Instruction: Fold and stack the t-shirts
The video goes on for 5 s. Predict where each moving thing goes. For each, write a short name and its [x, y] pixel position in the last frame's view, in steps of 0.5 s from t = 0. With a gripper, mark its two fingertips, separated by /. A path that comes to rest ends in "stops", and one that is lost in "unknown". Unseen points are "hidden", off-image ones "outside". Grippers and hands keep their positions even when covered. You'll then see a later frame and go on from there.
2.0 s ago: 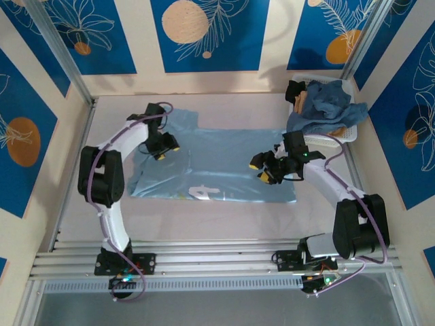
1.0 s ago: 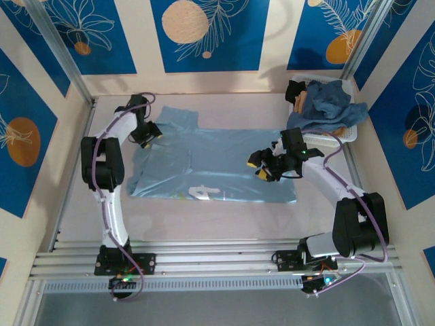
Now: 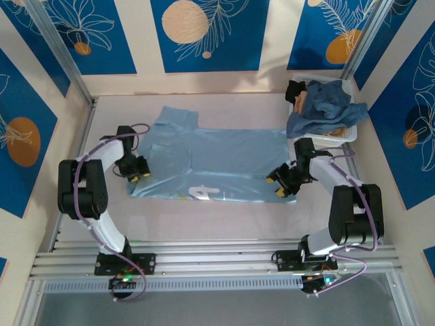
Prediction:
light blue printed t-shirt: [208, 161] [208, 161] [208, 161] [208, 161] [208, 161] [208, 161] [208, 161] [205, 162] [196, 165] [188, 173] [185, 174]
robot's left gripper: [139, 178]/[146, 175] [144, 174]/[145, 173] [142, 167]/[142, 167] [141, 180]/[148, 177] [146, 178]/[146, 178] [140, 169]/[140, 169] [128, 171]/[141, 167] [148, 187]/[154, 184] [134, 190]/[139, 186] [117, 204]/[127, 197] [131, 162]/[139, 155]
robot's right gripper: [269, 182]/[276, 191] [271, 190]/[278, 198] [273, 193]/[281, 201] [272, 193]/[281, 201] [272, 193]/[280, 201] [272, 193]/[281, 201] [274, 190]/[284, 198] [276, 185]/[283, 192] [270, 188]/[278, 193] [261, 195]/[272, 201] [250, 159]/[260, 165]

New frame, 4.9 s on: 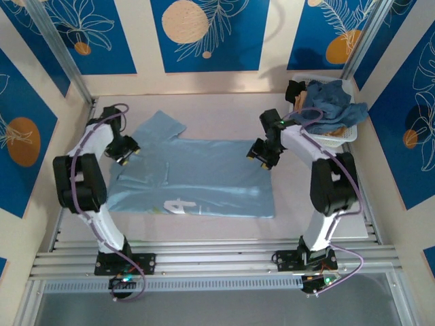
light blue printed t-shirt: [186, 173] [184, 177] [179, 181] [179, 181] [179, 181] [179, 181] [179, 181] [184, 177] [189, 173] [195, 168] [196, 168]
robot's left gripper: [127, 161]/[136, 154] [130, 179]/[138, 172] [124, 153]/[134, 144] [144, 123]/[153, 116] [145, 117]/[154, 110] [148, 123]/[155, 120] [152, 123]/[152, 123] [156, 117]/[156, 117] [158, 119]/[158, 119] [162, 108]/[162, 108] [157, 110]/[157, 110]
robot's right gripper: [251, 159]/[262, 165] [244, 172]/[254, 177] [241, 166]/[253, 171] [235, 131]/[246, 137] [240, 144]/[250, 150] [244, 147]/[253, 154] [249, 143]/[258, 150] [255, 140]/[265, 144] [257, 145]/[263, 148] [265, 130]/[266, 130] [267, 138]/[267, 138]

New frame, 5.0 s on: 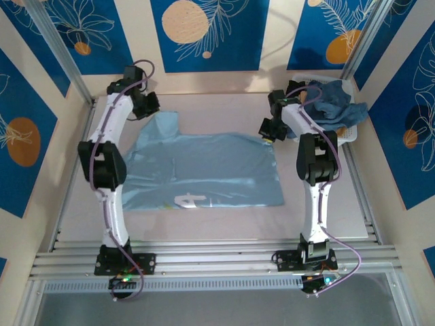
light blue printed t-shirt: [196, 168] [197, 179] [198, 183] stops
robot's left gripper: [156, 111]/[156, 111] [142, 150]/[142, 150] [131, 176]/[131, 175] [129, 192]/[129, 192] [129, 197]/[129, 197] [128, 197]/[128, 197] [128, 200]/[128, 200] [136, 209]/[136, 209] [129, 198]/[129, 198] [121, 198]/[131, 195] [131, 191]/[137, 187]
robot's right gripper: [267, 139]/[267, 139] [273, 150]/[273, 150] [277, 164]/[277, 164] [277, 170]/[278, 170] [280, 175]/[280, 175] [277, 182]/[284, 184] [272, 174]/[279, 177] [262, 176]/[269, 179] [260, 180]/[267, 183] [260, 181]/[267, 184] [257, 175]/[265, 178]

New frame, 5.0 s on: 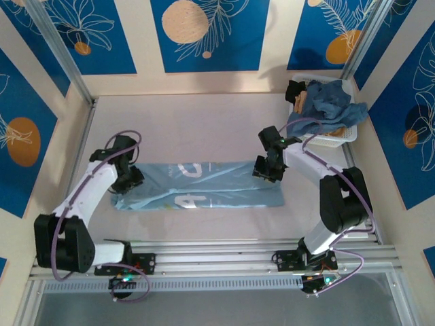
light blue printed t-shirt: [198, 185] [201, 181] [204, 176] [207, 171] [207, 171] [210, 167] [212, 162] stops
robot's left gripper: [129, 189]/[136, 185] [137, 196]/[139, 195] [141, 169]/[143, 168] [168, 121]/[177, 114] [166, 145]/[169, 141] [181, 133]/[184, 129] [192, 128]/[200, 119] [168, 198]/[180, 189] [183, 224]/[192, 216] [187, 227]/[192, 222] [195, 220]/[195, 220]
robot's right gripper: [258, 175]/[265, 178] [261, 180]/[268, 182] [259, 192]/[267, 194] [235, 203]/[243, 206] [225, 167]/[232, 169] [223, 167]/[229, 170] [231, 164]/[240, 170] [241, 197]/[253, 205] [235, 216]/[246, 223] [235, 220]/[241, 224] [237, 223]/[238, 224]

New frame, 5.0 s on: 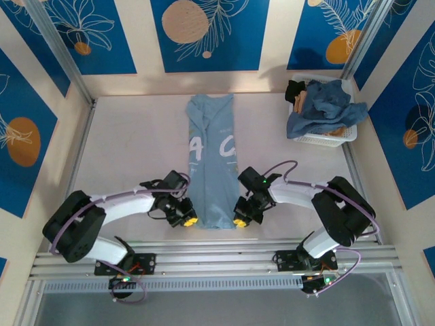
light blue printed t-shirt: [213, 162] [212, 164] [212, 153] [212, 145] [212, 143] [212, 143] [212, 142] [211, 142] [211, 150] [210, 171] [212, 179]
robot's left gripper: [194, 222]/[196, 221] [189, 225]/[189, 225] [190, 194]/[190, 194] [189, 154]/[190, 154] [184, 152]/[193, 143] [180, 187]/[188, 178] [188, 189]/[193, 181] [196, 164]/[196, 164] [190, 160]/[190, 160] [184, 206]/[184, 206] [182, 193]/[182, 193]
robot's right gripper: [237, 223]/[237, 223] [238, 224]/[239, 224] [234, 193]/[235, 194] [228, 152]/[229, 153] [224, 140]/[235, 148] [230, 175]/[241, 183] [229, 180]/[238, 185] [233, 170]/[233, 170] [232, 159]/[233, 159] [236, 207]/[237, 207] [238, 197]/[238, 198]

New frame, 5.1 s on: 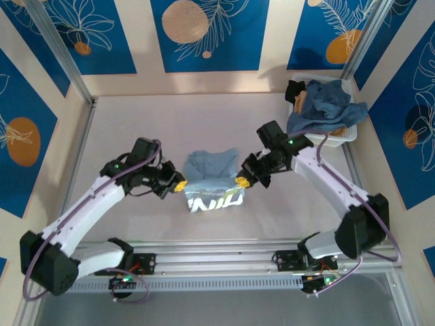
light blue printed t-shirt: [213, 180] [214, 170] [210, 164] [210, 164] [208, 163] [190, 153] [145, 130] [128, 120] stops
robot's left gripper: [185, 184]/[185, 184] [188, 155]/[188, 155] [176, 151]/[185, 139] [212, 192]/[220, 175] [228, 190]/[233, 173] [212, 167]/[212, 166] [156, 149]/[157, 147] [136, 138]/[138, 135] [128, 141]/[140, 123] [105, 155]/[125, 138] [109, 179]/[134, 172]
robot's right gripper: [238, 183]/[238, 183] [225, 141]/[228, 145] [230, 135]/[239, 145] [238, 161]/[245, 169] [242, 156]/[249, 164] [244, 159]/[251, 167] [246, 161]/[253, 169] [243, 163]/[250, 171] [246, 139]/[259, 155] [270, 135]/[288, 150] [280, 164]/[303, 171]

